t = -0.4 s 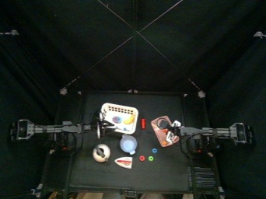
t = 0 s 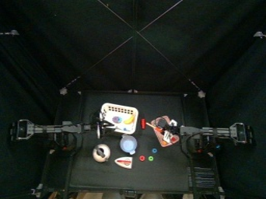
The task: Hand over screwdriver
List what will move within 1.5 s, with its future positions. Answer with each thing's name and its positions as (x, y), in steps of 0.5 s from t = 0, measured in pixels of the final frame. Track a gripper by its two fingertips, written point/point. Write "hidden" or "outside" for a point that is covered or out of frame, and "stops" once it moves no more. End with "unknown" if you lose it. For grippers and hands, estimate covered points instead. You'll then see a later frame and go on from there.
toy screwdriver with orange handle: (155, 128) (142, 126) (133, 126) (128, 126)
robot's left gripper: (114, 124)/(115, 131) (116, 123)/(116, 131) (122, 123)/(121, 131) (127, 124)/(126, 132)
robot's right gripper: (158, 134)/(160, 129) (144, 132)/(145, 127) (135, 132)/(136, 127) (130, 132)/(130, 127)

